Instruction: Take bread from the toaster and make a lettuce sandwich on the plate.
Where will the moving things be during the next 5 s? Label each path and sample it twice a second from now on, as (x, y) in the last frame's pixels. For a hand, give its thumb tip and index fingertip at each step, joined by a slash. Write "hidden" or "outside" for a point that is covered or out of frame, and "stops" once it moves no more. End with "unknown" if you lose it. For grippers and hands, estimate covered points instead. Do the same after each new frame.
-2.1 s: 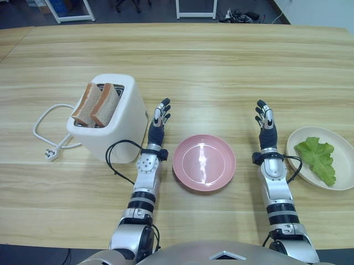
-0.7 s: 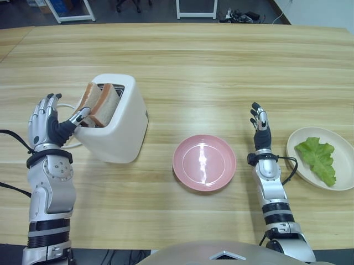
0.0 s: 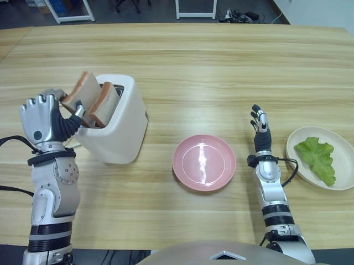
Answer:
slice of bread: (84, 99) (97, 54) (207, 151) (207, 163) (205, 162) (205, 162) (205, 162) (205, 162) (206, 161) (207, 159) (208, 157)
green lettuce leaf: (317, 158) (317, 158) (317, 158) (317, 158) (317, 158) (317, 158) (308, 152) (254, 126) (214, 124) (205, 150) (207, 158)
left robot hand: (79, 103)/(65, 95) (74, 70)/(60, 58) (189, 141)/(184, 134) (195, 149)/(188, 128) (176, 128)/(163, 73) (132, 115)/(155, 94) (136, 116)/(158, 97) (140, 119)/(159, 101) (143, 121)/(161, 104) (145, 122)/(162, 106) (138, 119)/(150, 105)
right robot hand: (263, 115)/(255, 105) (262, 116)/(253, 107) (262, 116)/(254, 107) (262, 118)/(254, 109) (273, 121)/(273, 107) (310, 142)/(338, 116) (297, 159)/(312, 145) (254, 133)/(262, 117) (222, 132)/(223, 118) (209, 161)/(207, 144) (214, 163)/(214, 138)

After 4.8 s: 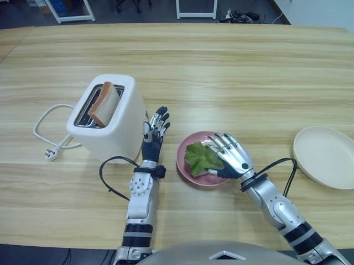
slice of bread: (208, 157) (208, 157) (208, 157) (208, 157) (208, 157) (208, 157) (208, 157) (207, 157) (209, 157) (210, 157) (209, 148)
slice of bread: (106, 106) (104, 103) (102, 100) (102, 79) (164, 107) (208, 143) (209, 149) (207, 149) (209, 150) (211, 151) (210, 143)
green lettuce leaf: (207, 158) (207, 158) (207, 158) (207, 158) (207, 158) (207, 158) (207, 158) (205, 158) (207, 158) (208, 157) (207, 148)
pink plate: (207, 159) (207, 159) (207, 159) (207, 159) (207, 159) (207, 159) (207, 159) (206, 158) (207, 158) (209, 158) (208, 149)
left robot hand: (145, 123)/(163, 107) (126, 115)/(132, 103) (107, 107)/(102, 98) (93, 89)/(78, 80) (151, 104)/(139, 96) (197, 129)/(189, 123) (200, 135)/(193, 128) (199, 139)/(192, 130) (194, 138)/(175, 109) (172, 148)/(168, 136) (177, 160)/(176, 151)
right robot hand: (206, 170)/(206, 145) (227, 153)/(227, 128) (248, 136)/(249, 111) (260, 126)/(262, 102) (263, 125)/(266, 106) (258, 128)/(262, 108) (225, 164)/(227, 131) (204, 186)/(203, 150) (204, 187)/(204, 152) (243, 160)/(245, 146) (238, 165)/(239, 155)

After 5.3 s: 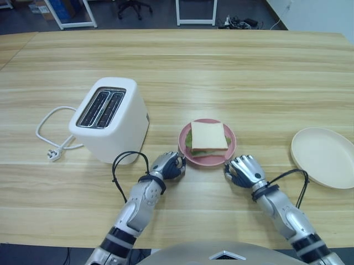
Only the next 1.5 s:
slice of bread: (208, 141) (210, 120) stops
slice of bread: (209, 136) (211, 114) stops
green lettuce leaf: (206, 141) (209, 119) stops
pink plate: (207, 142) (209, 120) stops
left robot hand: (184, 167)/(183, 156) (190, 140)/(185, 129) (152, 106)/(163, 91) (152, 97)/(163, 82)
right robot hand: (226, 173)/(227, 163) (231, 142)/(233, 134) (266, 114)/(262, 100) (267, 106)/(261, 93)

